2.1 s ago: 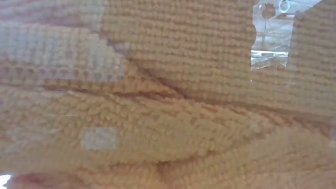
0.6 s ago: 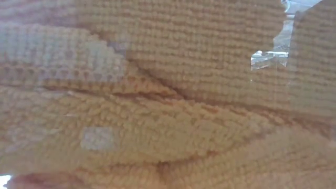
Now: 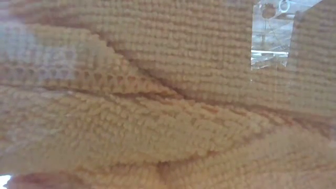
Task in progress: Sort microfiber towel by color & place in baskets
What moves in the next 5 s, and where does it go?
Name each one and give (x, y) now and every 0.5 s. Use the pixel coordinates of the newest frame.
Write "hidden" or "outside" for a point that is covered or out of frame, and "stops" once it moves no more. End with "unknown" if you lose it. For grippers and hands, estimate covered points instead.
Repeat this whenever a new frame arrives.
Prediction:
orange microfiber towel: (165, 94) (165, 94) (165, 94) (164, 98) (163, 102) (164, 97) stops

